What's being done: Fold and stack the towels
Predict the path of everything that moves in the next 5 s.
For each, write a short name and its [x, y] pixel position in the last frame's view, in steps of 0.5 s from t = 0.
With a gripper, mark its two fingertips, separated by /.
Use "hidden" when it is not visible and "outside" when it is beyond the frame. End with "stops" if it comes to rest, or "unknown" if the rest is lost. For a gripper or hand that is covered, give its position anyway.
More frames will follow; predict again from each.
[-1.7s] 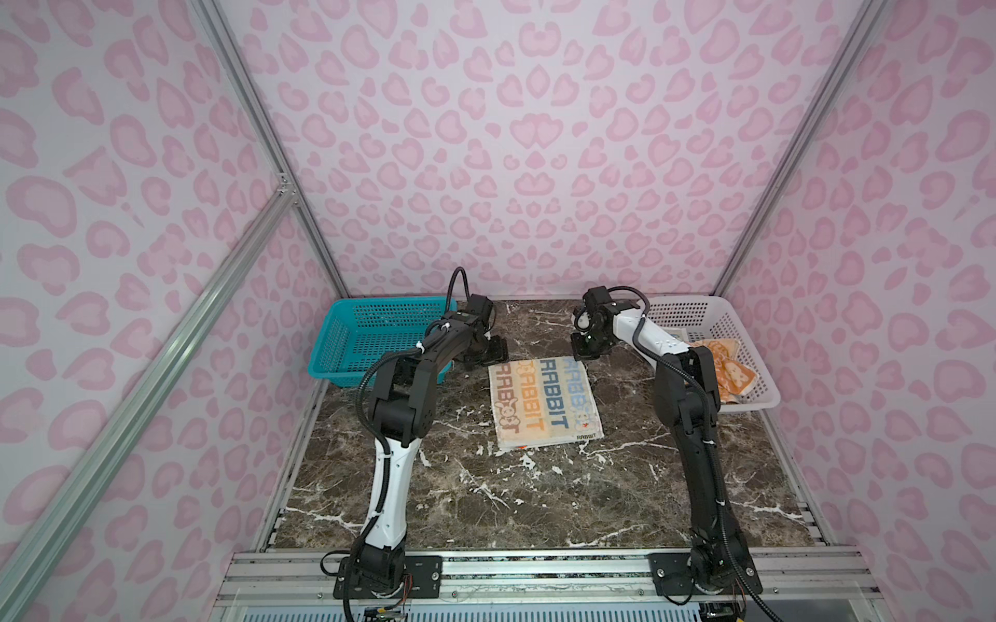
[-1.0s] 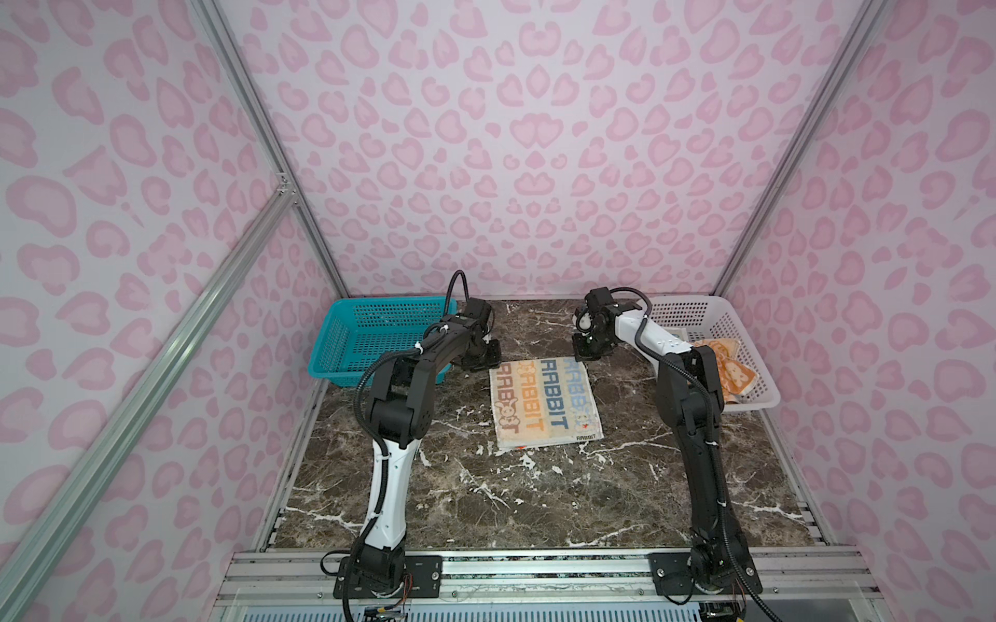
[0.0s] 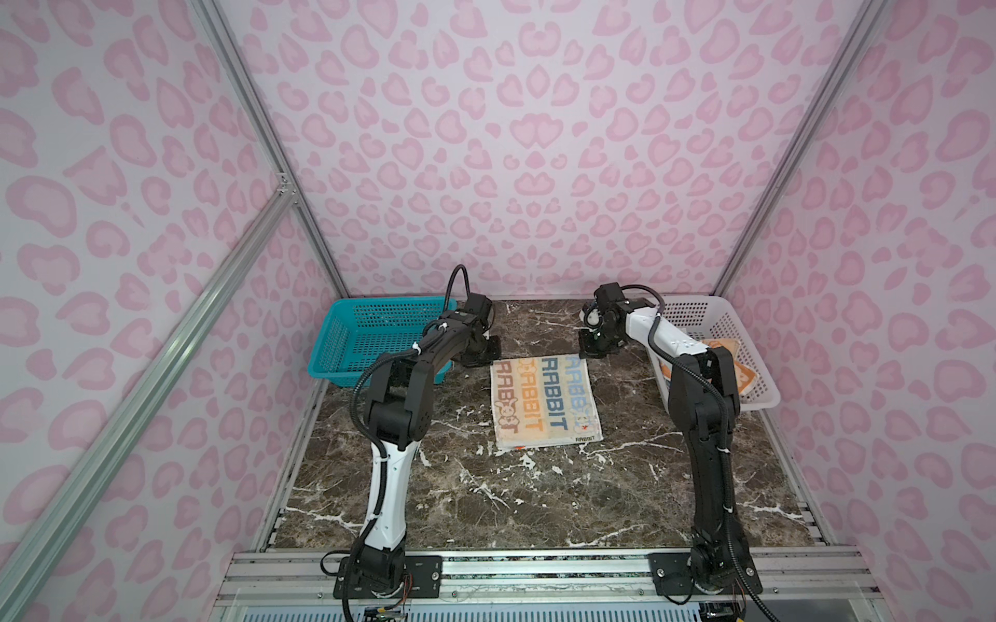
robot's left gripper: [491, 362]/[492, 362] [487, 358]/[488, 358] [487, 387]/[488, 387] [490, 412]/[491, 412] [489, 392]/[490, 391] [490, 404]/[491, 403] [490, 408]/[491, 407] [489, 409]/[490, 409] [482, 410]/[494, 407] [499, 399]/[523, 389] [503, 428]/[527, 418]
robot's right gripper: [581, 356]/[582, 356] [583, 355]/[584, 355] [589, 388]/[590, 388] [590, 413]/[591, 413] [590, 396]/[591, 396] [593, 408]/[594, 409] [592, 409]/[593, 409] [593, 413]/[594, 413] [591, 417]/[598, 418] [571, 408]/[595, 412] [563, 423]/[587, 430]

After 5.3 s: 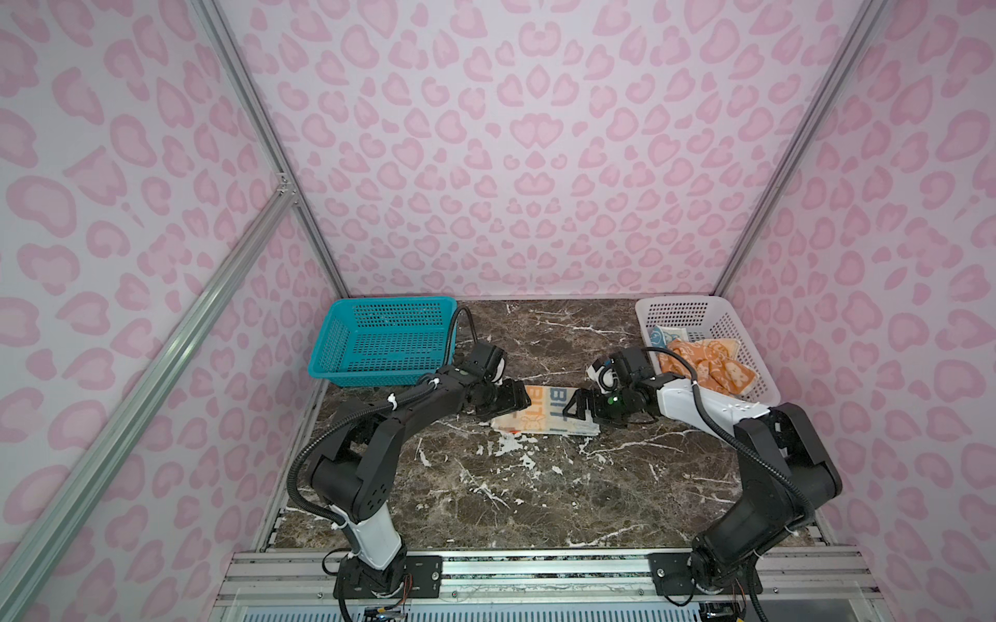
RABBIT lettered towel: [545, 411] [545, 411] [540, 407] [525, 396] [511, 385] [483, 363] [449, 332] [435, 331] [420, 344] [410, 351] [402, 351]
robot's left gripper: [503, 412]/[530, 403] [486, 405]/[519, 398] [493, 410]/[515, 408] [504, 410]/[506, 410] [487, 379]/[489, 379] [455, 332]/[457, 333] [416, 312]/[418, 312] [387, 329]/[389, 329] [384, 344]/[386, 345] [376, 343]/[378, 344] [364, 343]/[366, 344]
robot's right gripper: [564, 413]/[592, 420] [576, 404]/[606, 411] [569, 413]/[598, 420] [561, 408]/[590, 416] [558, 399]/[588, 405] [530, 367]/[560, 366] [508, 345]/[537, 344] [491, 342]/[521, 340] [490, 346]/[519, 345] [492, 348]/[522, 348] [497, 350]/[527, 350]

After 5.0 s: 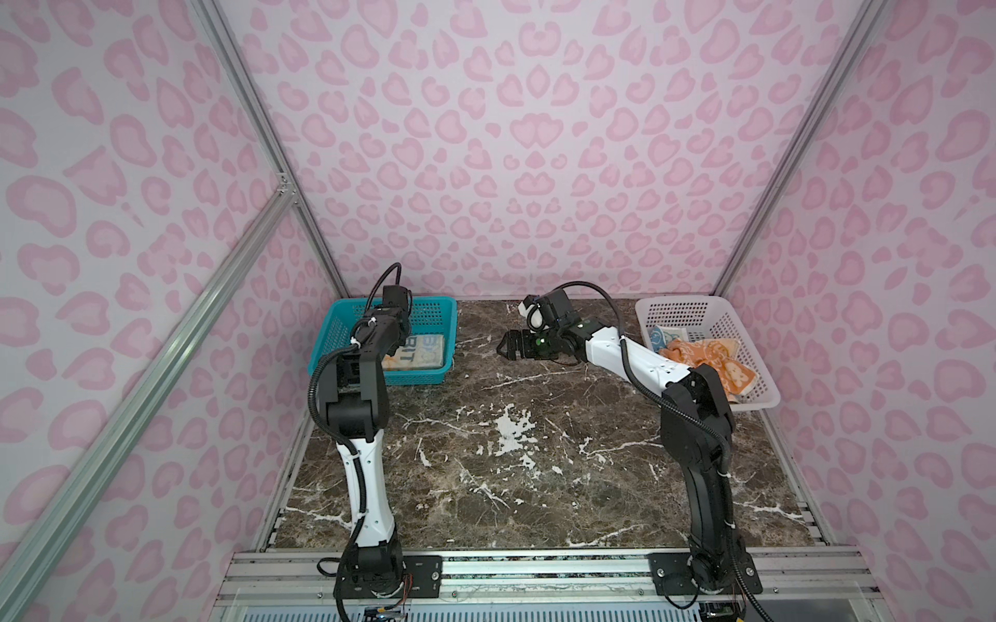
orange patterned towel: [711, 369] [711, 369] [711, 369] [707, 372] [707, 372] [707, 368] [697, 358] [614, 331] [562, 374] [552, 383] [551, 381]
robot's left gripper: [363, 344]/[365, 345] [356, 342]/[369, 347] [377, 287]/[413, 301] [527, 274]/[557, 301] [594, 307]/[624, 336] [596, 321]/[628, 349] [585, 307]/[622, 334] [527, 313]/[570, 331] [495, 347]/[537, 359] [478, 387]/[518, 391] [500, 403]/[534, 391]
robot's right gripper: [497, 350]/[527, 351] [499, 349]/[529, 349] [546, 312]/[581, 313] [670, 331]/[707, 350] [684, 364]/[704, 378] [689, 368]/[691, 369] [696, 337]/[697, 338] [627, 301]/[629, 302] [575, 355]/[597, 360] [549, 413]/[572, 413] [541, 413]/[566, 411]

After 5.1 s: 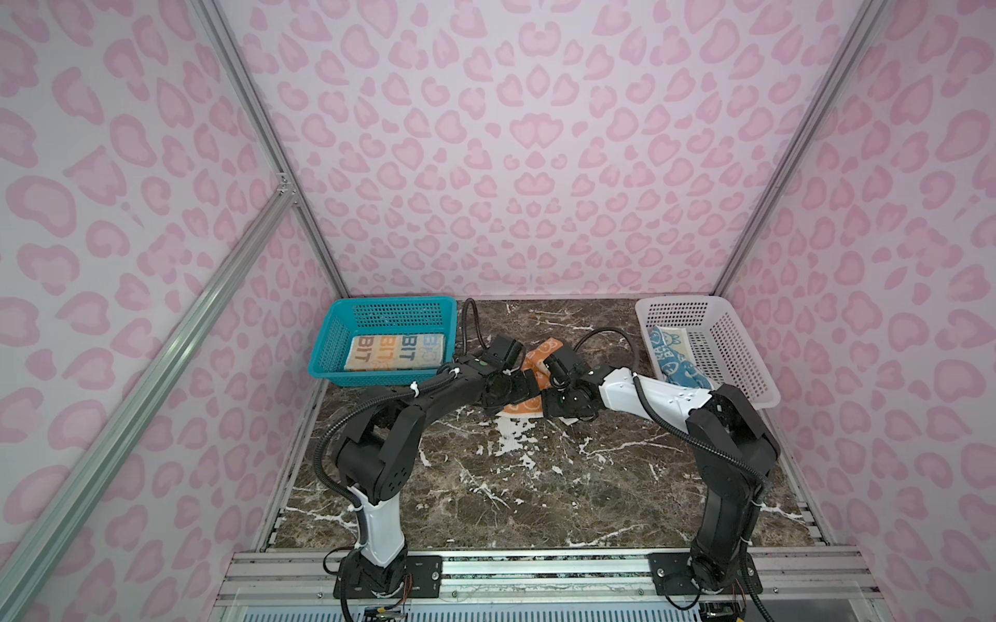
robot's left gripper: [504, 406]/[537, 392] [500, 419]/[529, 399] [499, 422]/[528, 401] [500, 419]/[530, 400] [500, 421]/[531, 403] [500, 421]/[531, 403] [501, 421]/[532, 404] [500, 421]/[532, 404] [483, 421]/[513, 415] [486, 420]/[507, 418] [488, 420]/[502, 419]
robot's right gripper: [543, 411]/[570, 409] [547, 406]/[575, 405] [587, 378]/[615, 382] [588, 386]/[612, 388] [580, 404]/[593, 405] [583, 404]/[592, 405] [585, 406]/[590, 407] [586, 403]/[587, 403] stops

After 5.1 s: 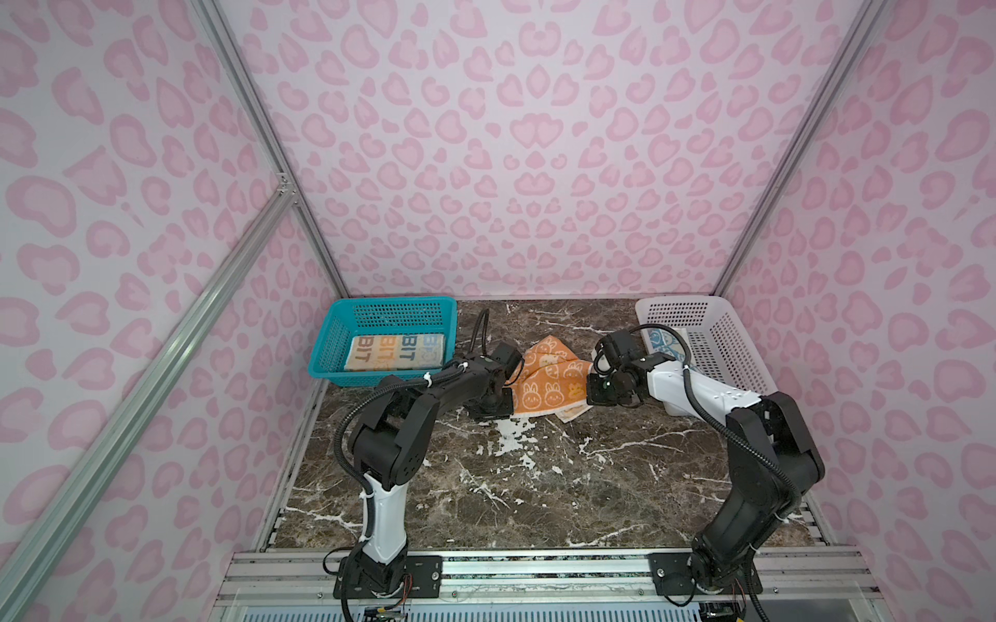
orange patterned towel: [551, 379] [556, 378] [562, 375] [556, 365] [551, 355] [547, 367] [544, 384] [542, 399] stops
robot's left gripper: [488, 420]/[503, 419] [506, 411]/[512, 410] [507, 377]/[509, 376] [492, 262]/[493, 261] [478, 310]/[480, 309] [500, 297]/[501, 296] [504, 320]/[506, 319] [496, 374]/[497, 373] [495, 417]/[497, 416] [497, 438]/[498, 438] [495, 407]/[497, 406]
robot's right gripper: [589, 398]/[590, 398] [589, 399]/[591, 399] [589, 363]/[590, 363] [610, 268]/[611, 268] [635, 304]/[636, 304] [624, 294]/[625, 294] [599, 319]/[600, 319] [594, 379]/[595, 379] [600, 409]/[601, 410] [596, 436]/[597, 437] [598, 403]/[599, 404]

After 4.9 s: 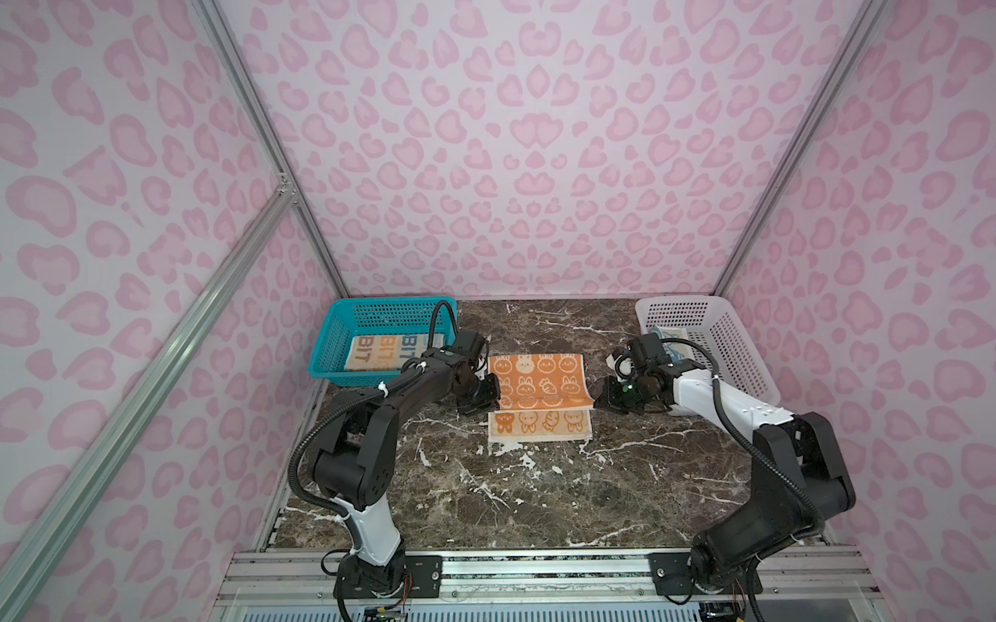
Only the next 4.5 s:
robot's left gripper: [496, 409]/[497, 408] [494, 424]/[496, 424] [493, 437]/[498, 435] [482, 434]/[500, 429] [503, 404]/[534, 387] [504, 441]/[535, 424] [507, 374]/[536, 357] [510, 364]/[536, 345] [505, 370]/[531, 352] [503, 349]/[534, 338]
robot's right gripper: [597, 406]/[598, 406] [598, 424]/[599, 424] [596, 433]/[597, 433] [587, 427]/[603, 430] [567, 413]/[593, 422] [564, 424]/[591, 434] [564, 366]/[590, 379] [552, 342]/[572, 361] [557, 347]/[574, 365] [570, 333]/[593, 346]

